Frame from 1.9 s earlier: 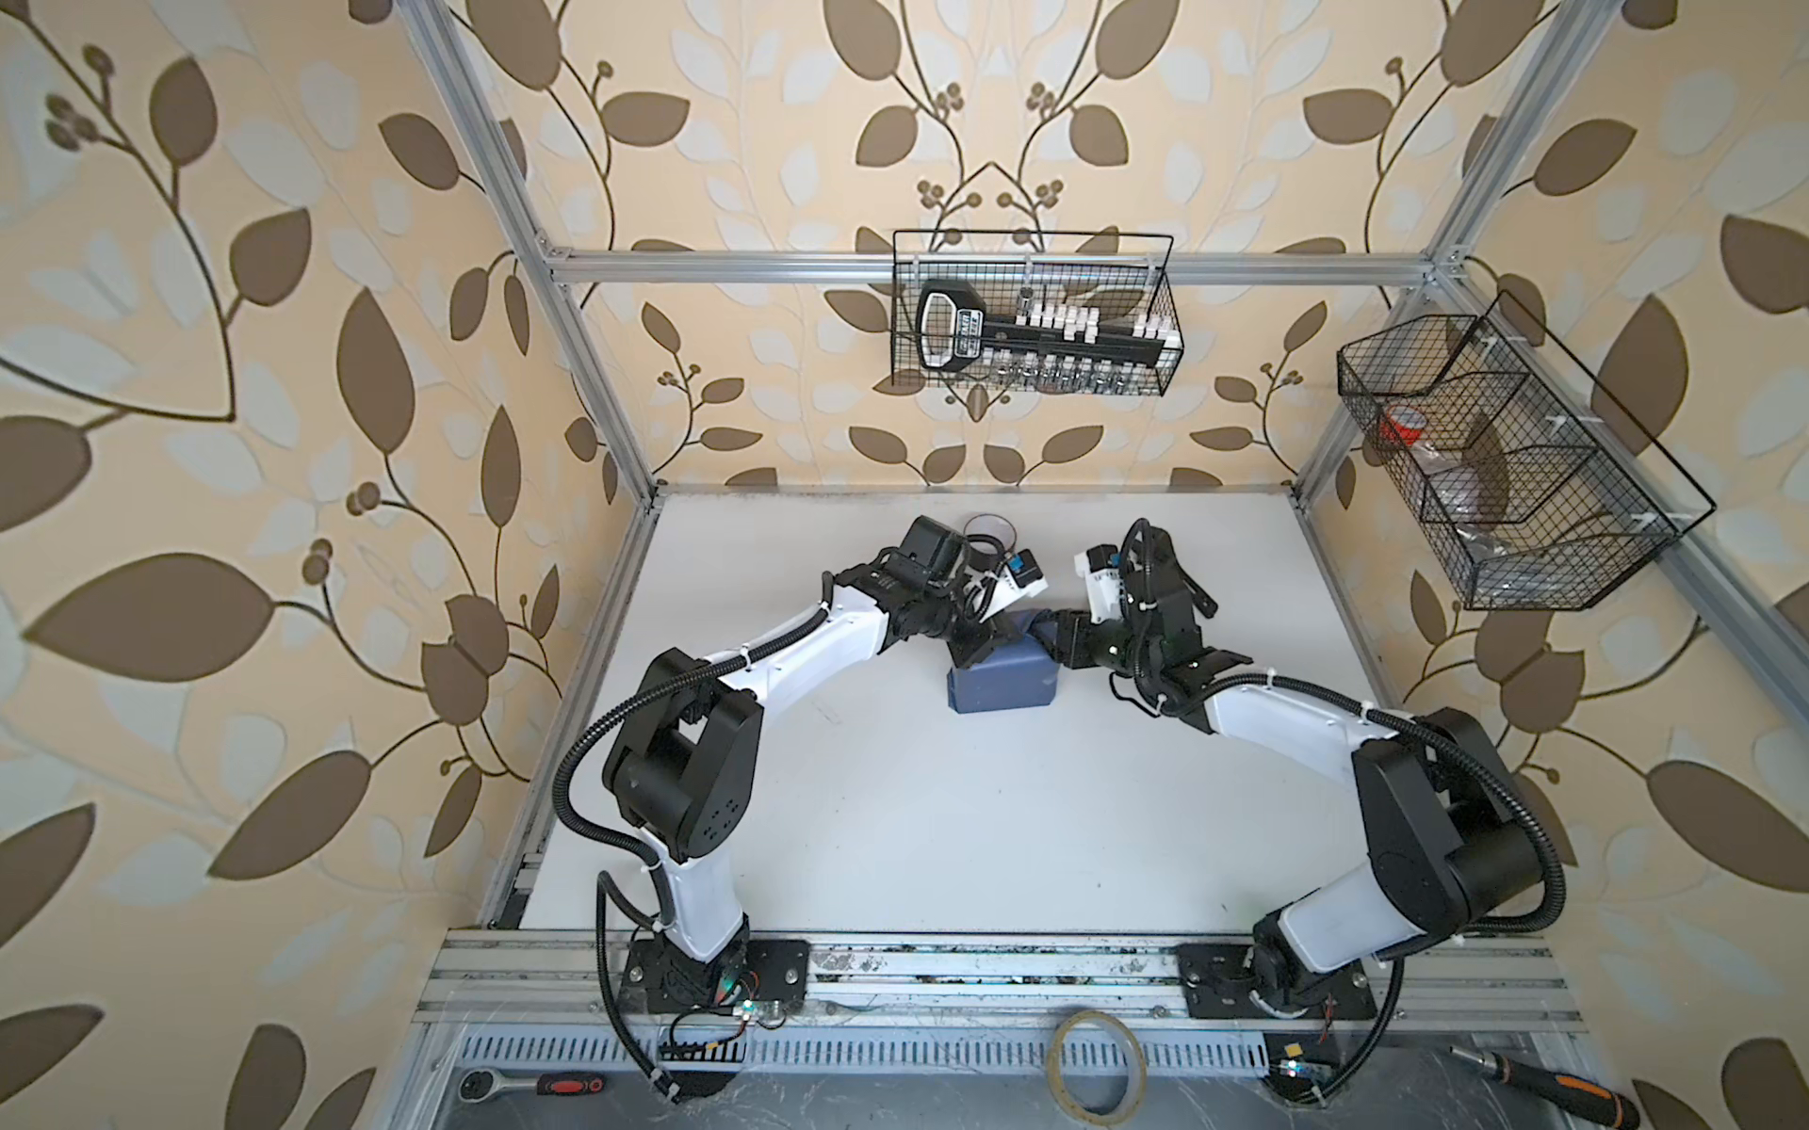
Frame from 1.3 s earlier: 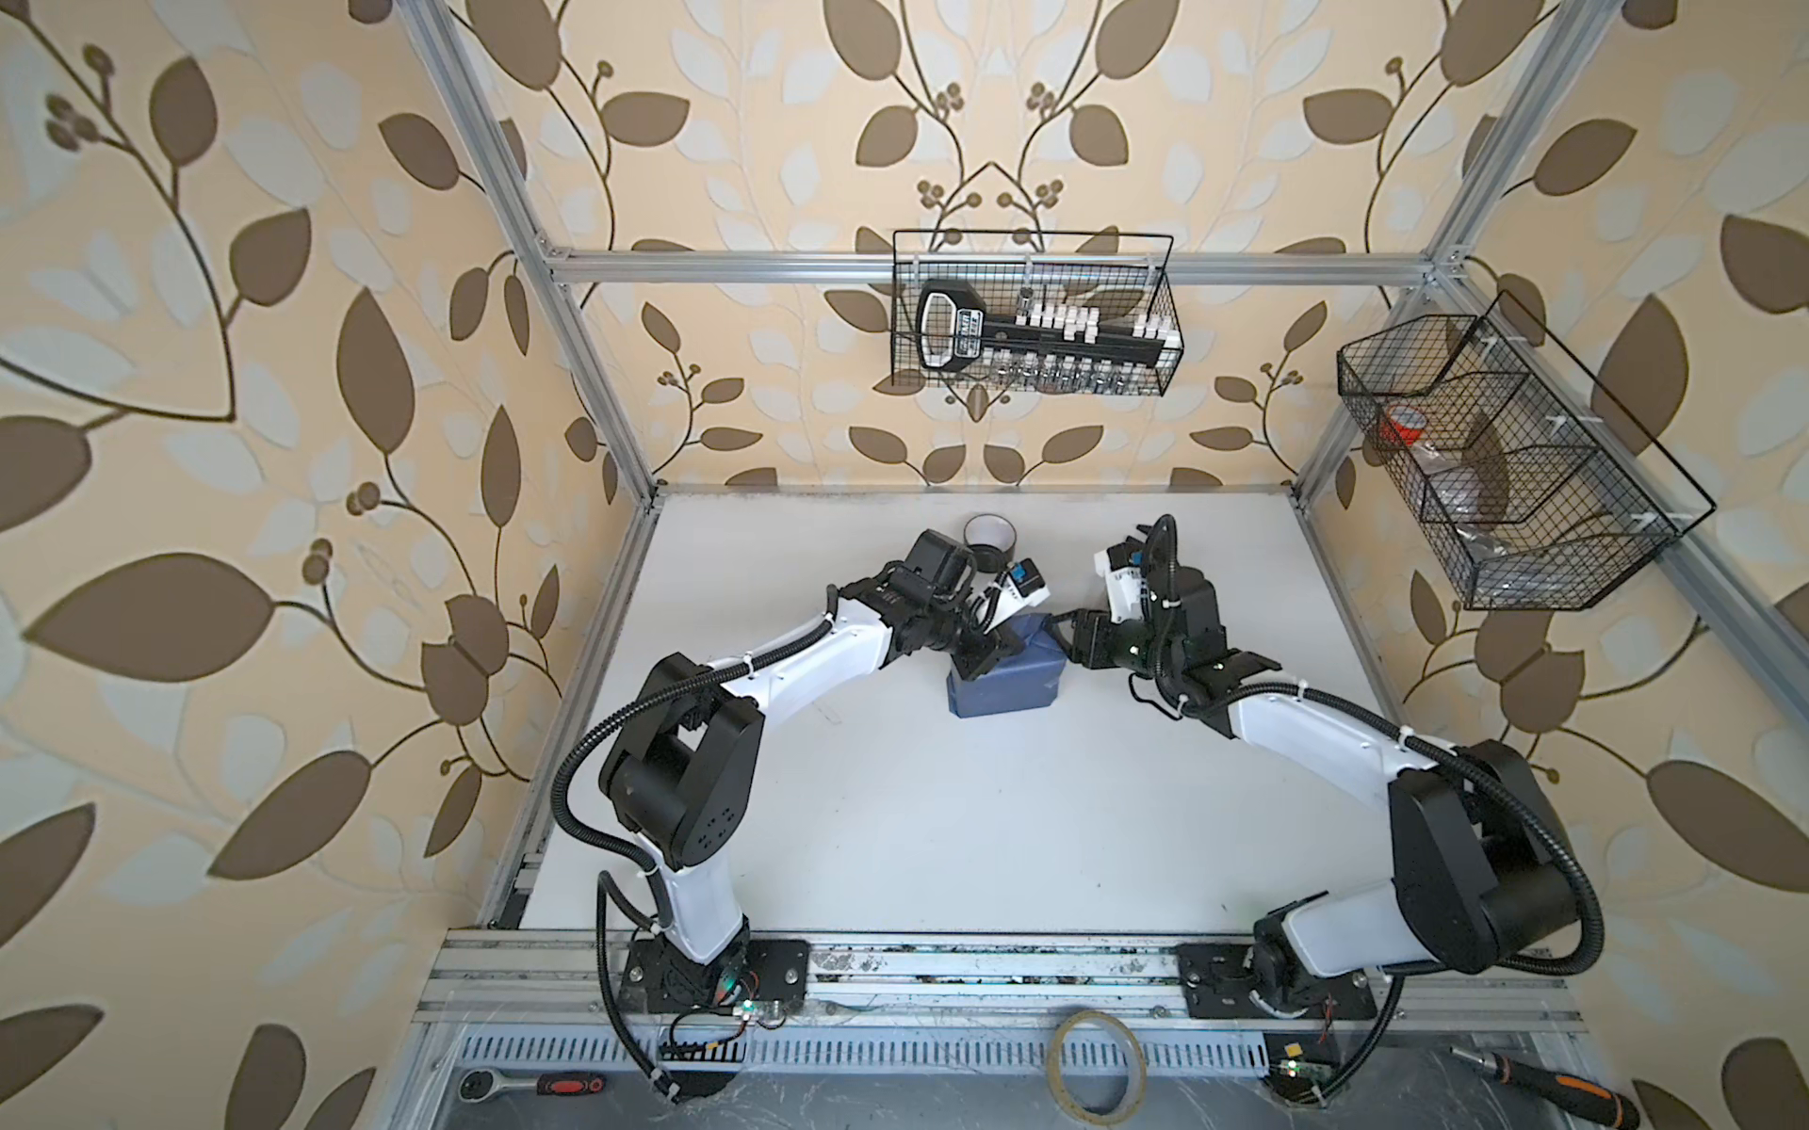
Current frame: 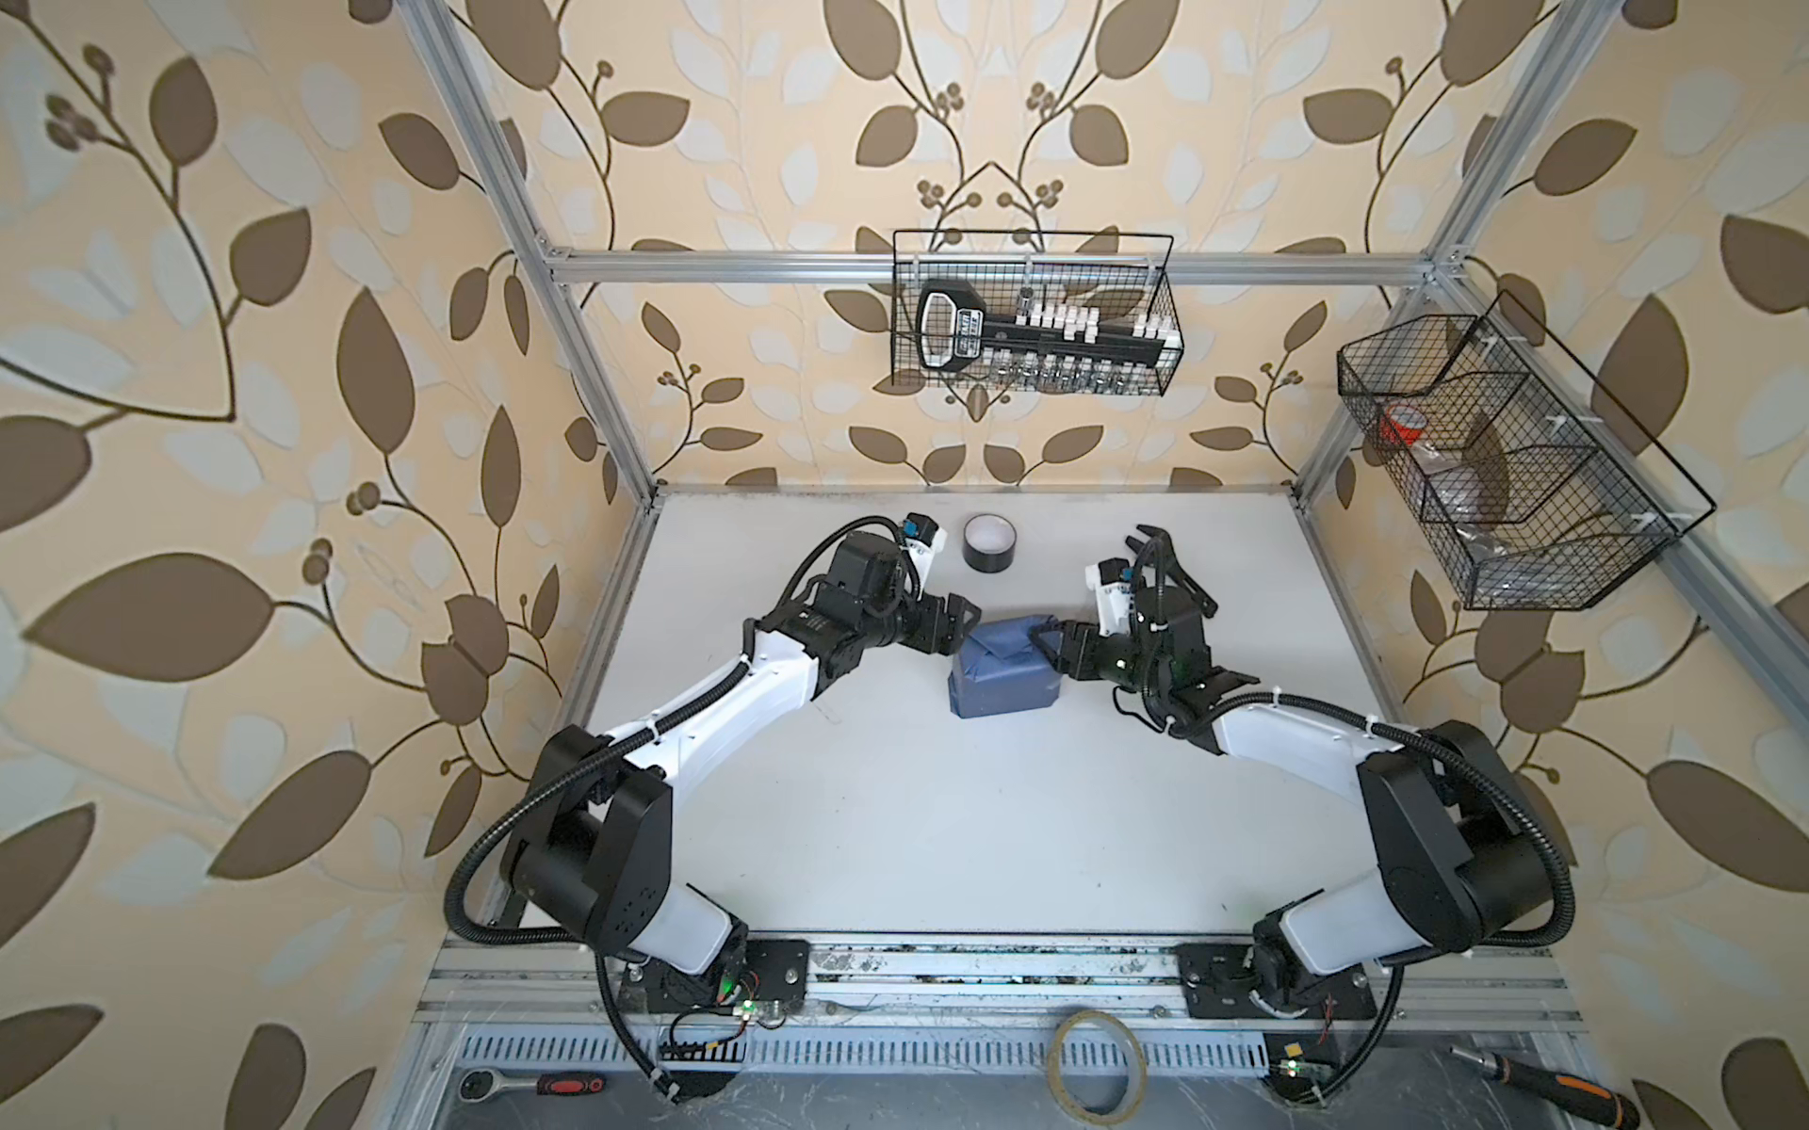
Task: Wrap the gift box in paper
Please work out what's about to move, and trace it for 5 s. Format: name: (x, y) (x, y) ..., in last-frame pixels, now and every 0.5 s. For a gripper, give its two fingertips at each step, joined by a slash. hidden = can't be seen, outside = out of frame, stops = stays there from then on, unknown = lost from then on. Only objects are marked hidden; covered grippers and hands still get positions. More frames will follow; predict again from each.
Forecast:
left gripper: (981, 610)/(961, 650) (994, 623)/(980, 652) (998, 627)/(978, 655) (1009, 655)/(986, 684) (1009, 655)/(986, 681) (1005, 647)/(979, 673) stops
right gripper: (1029, 633)/(1057, 667) (1031, 635)/(1060, 669) (1023, 644)/(1054, 678) (1026, 653)/(1057, 689) (1026, 653)/(1057, 689) (1026, 647)/(1057, 681) (1044, 606)/(1075, 640) (1115, 592)/(1135, 623) (1107, 600)/(1131, 629) stops

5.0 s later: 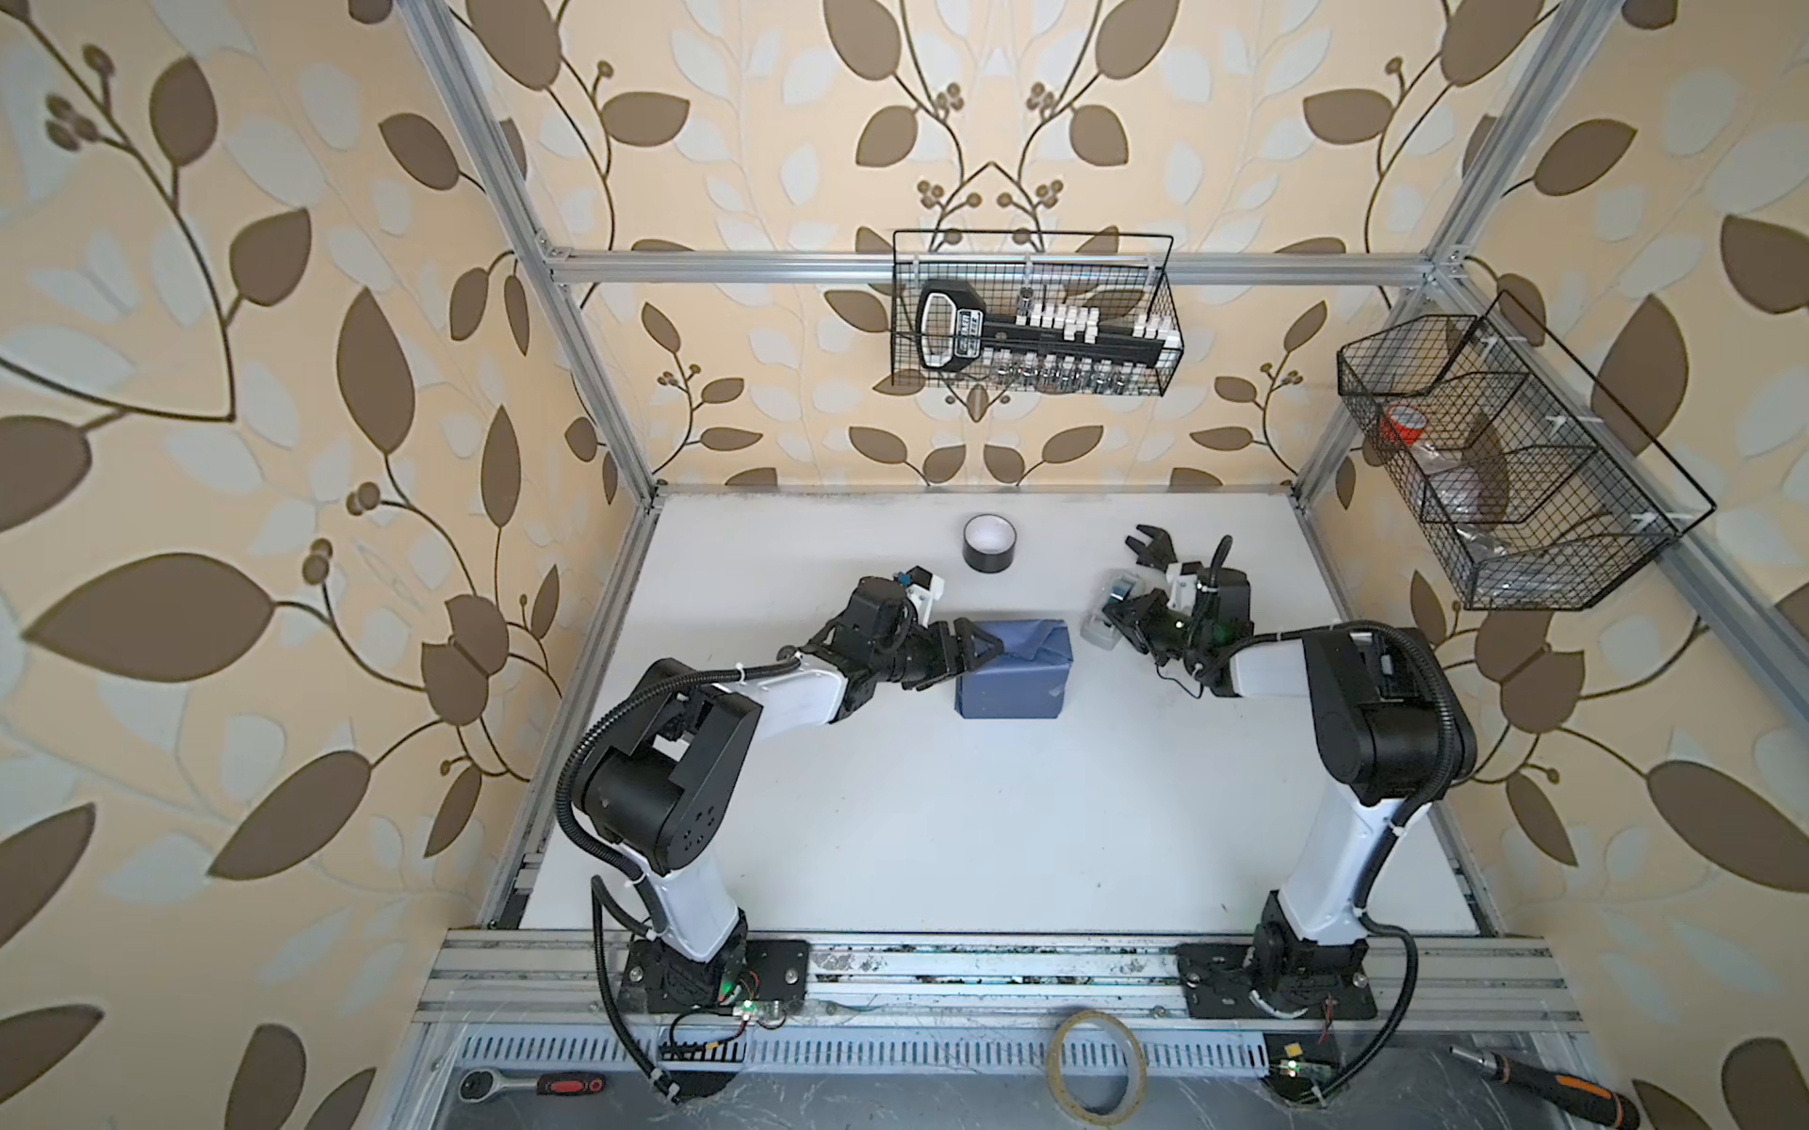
right gripper: (1105, 607)/(1125, 633) (1102, 605)/(1125, 635) (1098, 603)/(1125, 638) (1090, 617)/(1118, 655) (1085, 637)/(1115, 677) (1092, 654)/(1124, 692) (1098, 654)/(1129, 689) (1054, 645)/(1085, 670) (1022, 658)/(1055, 674) stops

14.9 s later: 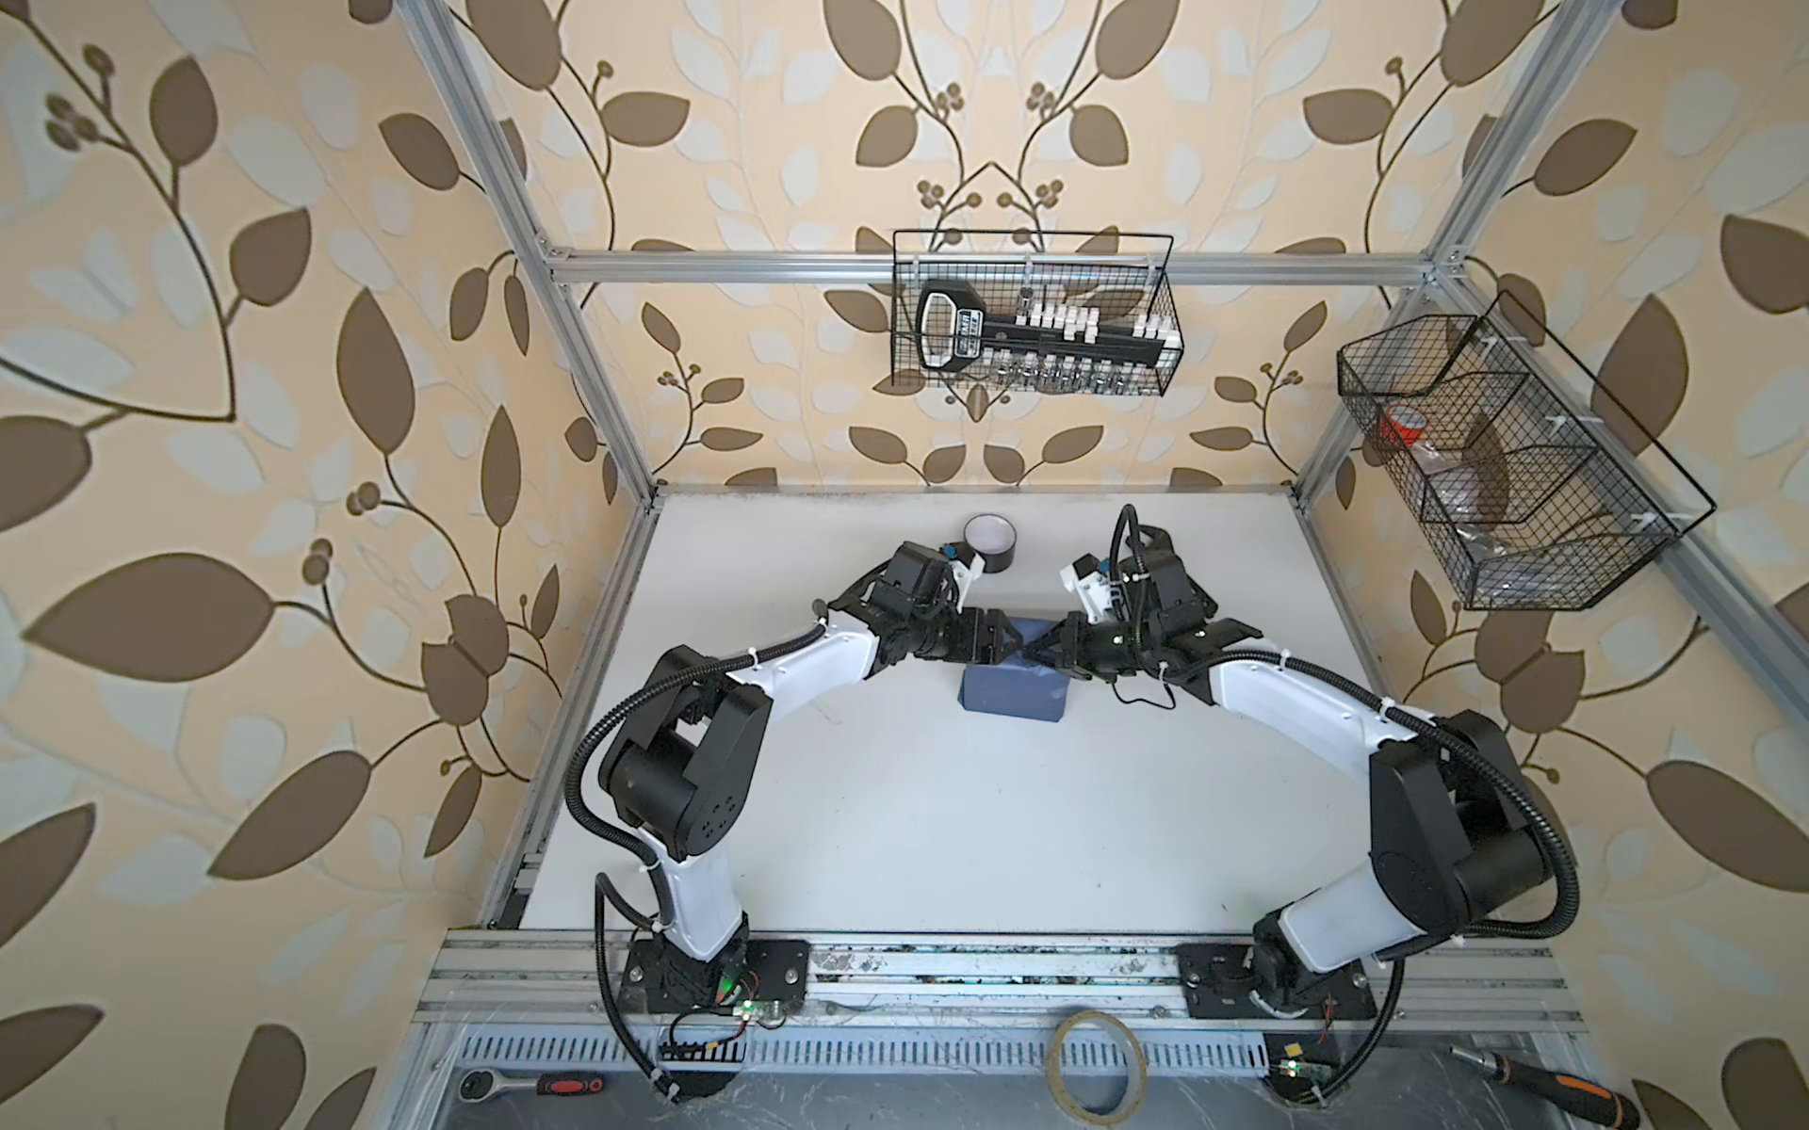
left gripper: (1020, 638)/(998, 661) (1020, 638)/(998, 661) (1020, 638)/(998, 661) (1021, 638)/(998, 661) (1022, 638)/(998, 661) (1023, 638)/(998, 661) (1023, 637)/(1000, 659) (1024, 625)/(1004, 650) (1026, 601)/(1004, 632) (1014, 623)/(993, 655) (1002, 645)/(982, 678)
right gripper: (1023, 650)/(1054, 667) (1032, 633)/(1063, 653) (1023, 636)/(1054, 653) (1022, 645)/(1054, 662) (1021, 654)/(1054, 671) (1020, 664)/(1054, 681) (1037, 662)/(1070, 681) (1071, 653)/(1101, 684) (1067, 674)/(1093, 716) (1061, 665)/(1088, 708) (1055, 657)/(1083, 700)

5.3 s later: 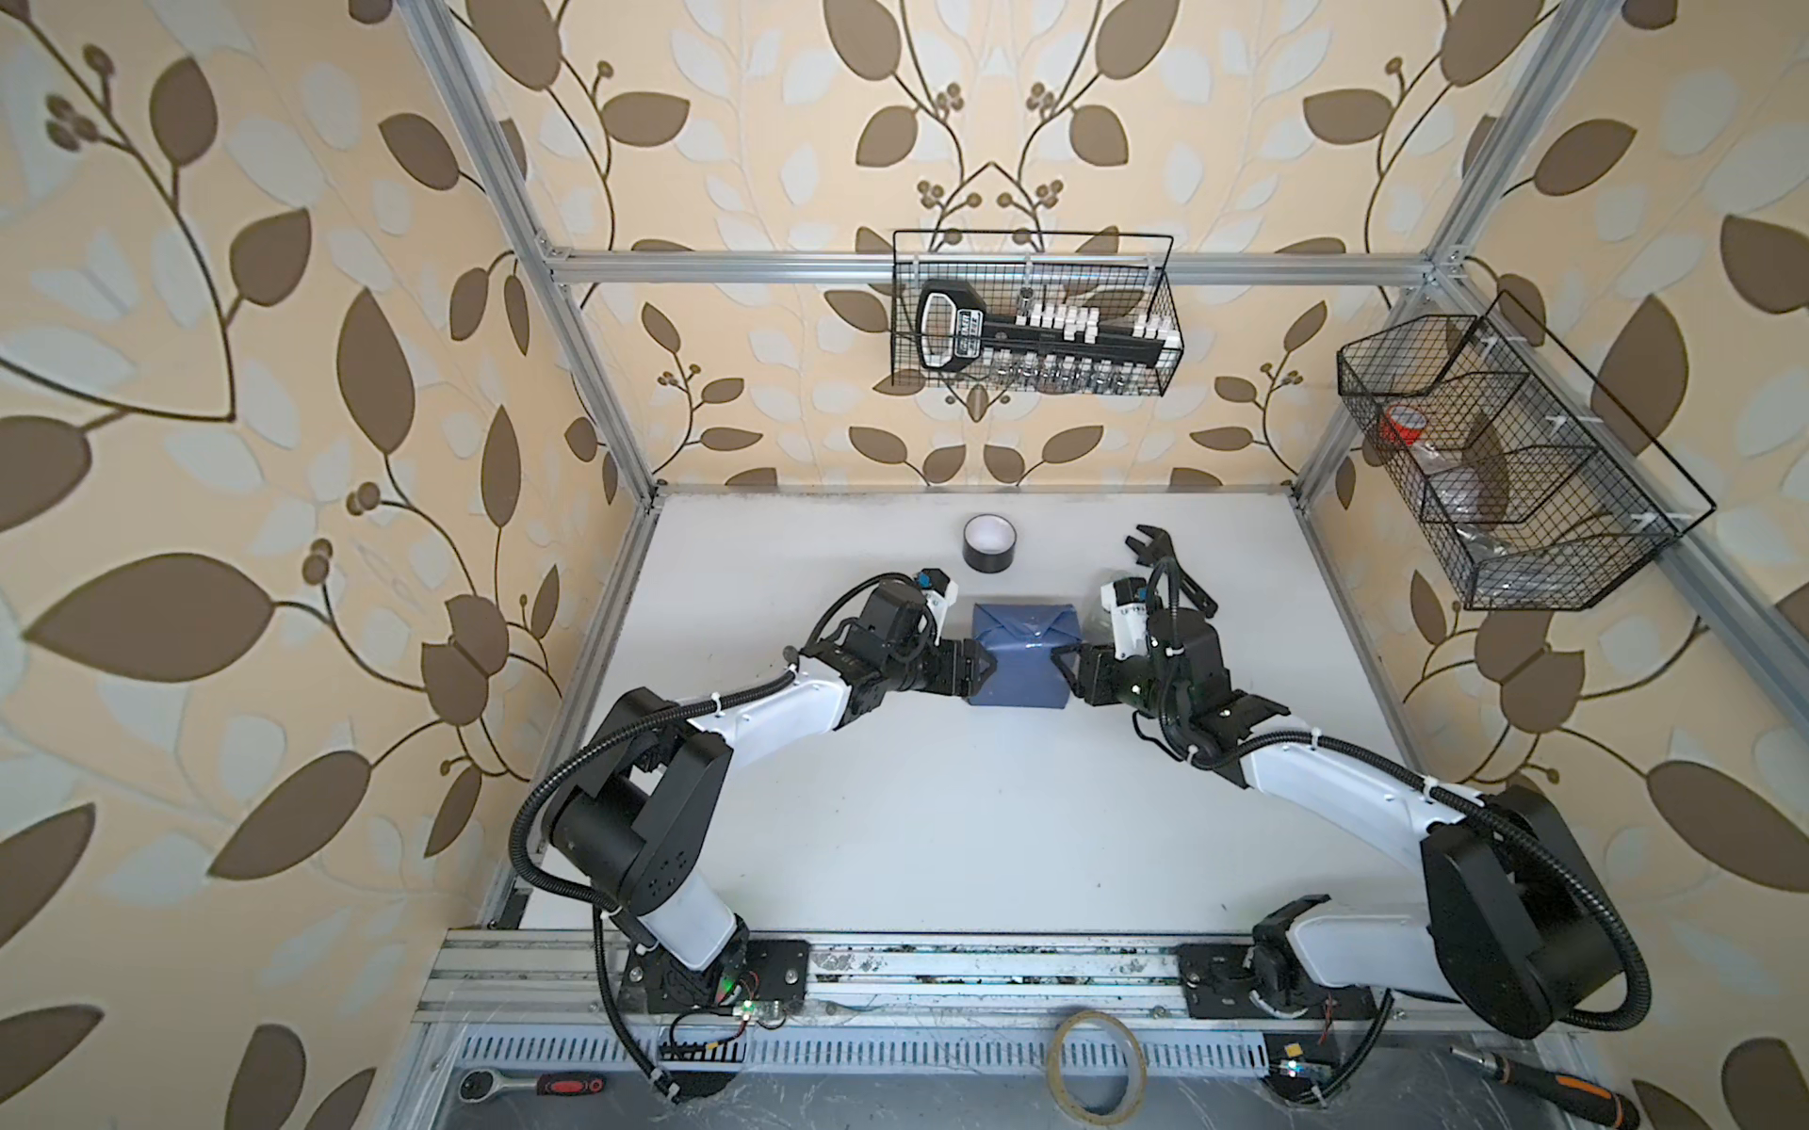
gift box wrapped in blue paper: (1023, 655) (1018, 620) (1018, 610) (1016, 616) (1007, 642) (1001, 664) (1003, 662) (1003, 659) (992, 626) (980, 598) (978, 596)
left gripper: (995, 658)/(975, 692) (992, 633)/(975, 664) (996, 616)/(975, 646) (1009, 612)/(981, 646) (995, 638)/(968, 670) (982, 658)/(958, 689) (981, 701)/(956, 739) (988, 683)/(967, 724) (982, 632)/(966, 670) (977, 596)/(958, 627) (981, 588)/(953, 610)
right gripper: (1052, 653)/(1080, 695) (1043, 591)/(1069, 624) (1044, 577)/(1070, 605) (1038, 577)/(1067, 607) (1042, 624)/(1074, 660) (1043, 660)/(1077, 701) (1042, 674)/(1076, 718) (1036, 662)/(1066, 705) (1031, 609)/(1057, 650) (1013, 581)/(1040, 616) (998, 579)/(1026, 607)

